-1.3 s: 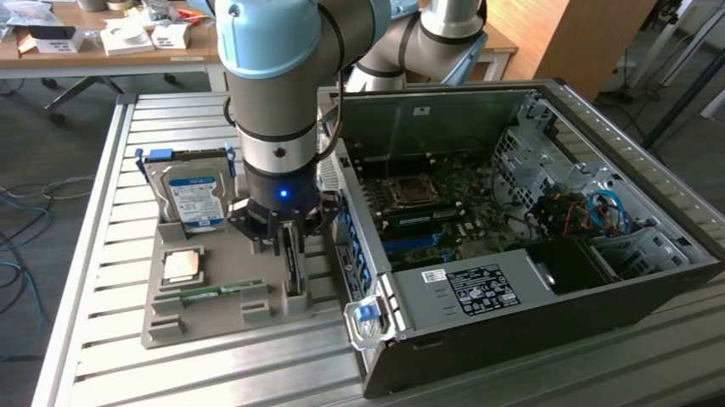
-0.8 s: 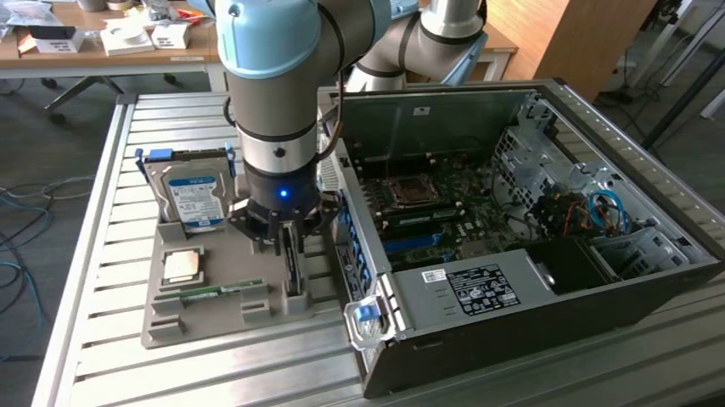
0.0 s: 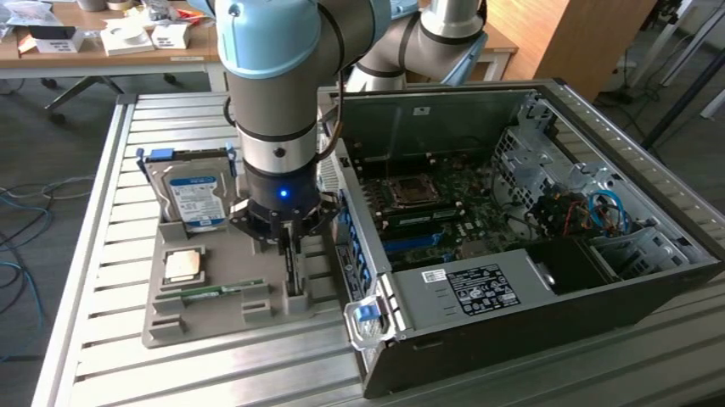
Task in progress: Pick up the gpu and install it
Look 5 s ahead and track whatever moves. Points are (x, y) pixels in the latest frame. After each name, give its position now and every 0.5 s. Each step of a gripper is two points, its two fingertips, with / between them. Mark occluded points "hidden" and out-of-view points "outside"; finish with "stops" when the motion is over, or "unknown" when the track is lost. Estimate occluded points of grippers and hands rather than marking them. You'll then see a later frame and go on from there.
graphics card: (290, 253) (290, 253) (290, 253) (290, 253) (290, 253) (290, 253) (289, 251) (289, 245) (289, 236) (288, 227) (288, 216)
gripper: (299, 248)/(287, 249) (299, 248)/(287, 249) (298, 248)/(286, 249) (298, 247)/(286, 249) (298, 247)/(286, 249) (298, 247)/(286, 249) (298, 245)/(286, 246) (298, 239)/(285, 240) (297, 230)/(285, 232) (297, 219)/(283, 221) (296, 208)/(282, 210)

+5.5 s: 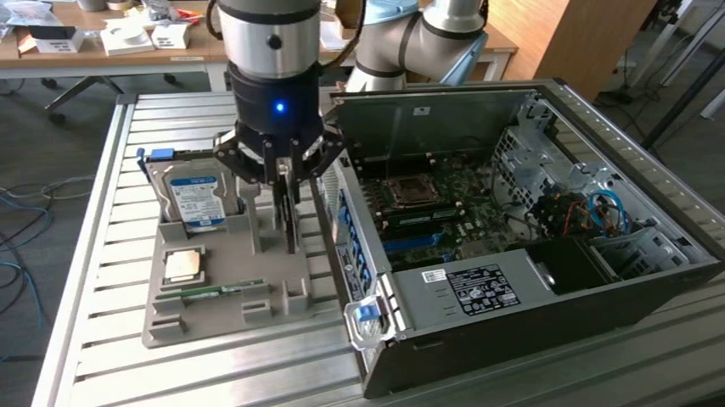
graphics card: (288, 203) (287, 191) (287, 178) (286, 166) (285, 155) (285, 145) (284, 138) (284, 137) (292, 136) (306, 135) (323, 134)
gripper: (295, 197)/(281, 198) (295, 185)/(280, 187) (294, 173)/(279, 174) (293, 159)/(277, 161) (293, 150)/(276, 152) (292, 141)/(276, 142) (291, 133)/(275, 135) (291, 133)/(275, 135) (298, 133)/(281, 134) (312, 131)/(296, 132) (329, 130)/(313, 131)

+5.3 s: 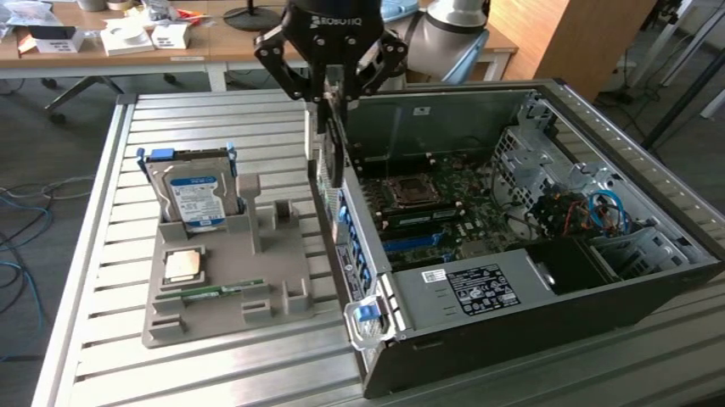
graphics card: (333, 133) (384, 128) (421, 125) (437, 123) (452, 121) (468, 120) (476, 119) (484, 118) (493, 118) stops
gripper: (342, 128)/(326, 130) (406, 122)/(392, 123) (425, 120)/(411, 121) (443, 118)/(429, 119) (461, 116)/(448, 117) (478, 115)/(465, 116) (491, 113)/(479, 114) (503, 112)/(490, 113) stops

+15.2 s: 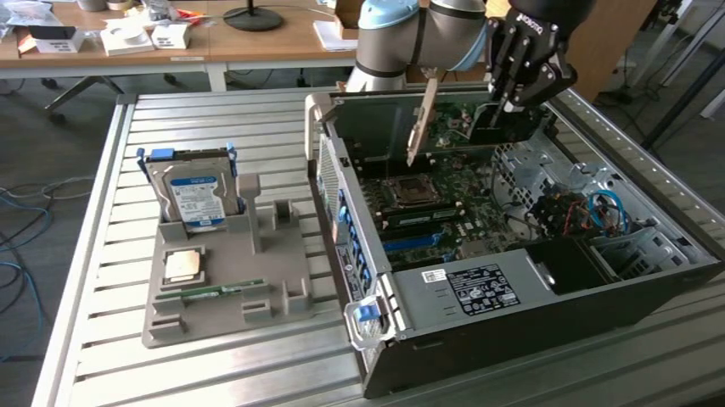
graphics card: (480, 119) (478, 123) (476, 127) (474, 131) (472, 135) (471, 138) (468, 142) (464, 148) (462, 153) (460, 157) (458, 162)
gripper: (492, 114)/(498, 122) (490, 117)/(497, 126) (487, 123)/(493, 132) (486, 125)/(492, 134) (486, 126)/(492, 134) (483, 131)/(489, 140) (481, 137)/(486, 146) (478, 143)/(483, 151) (475, 148)/(481, 157) (472, 153)/(478, 162) (470, 158)/(476, 166)

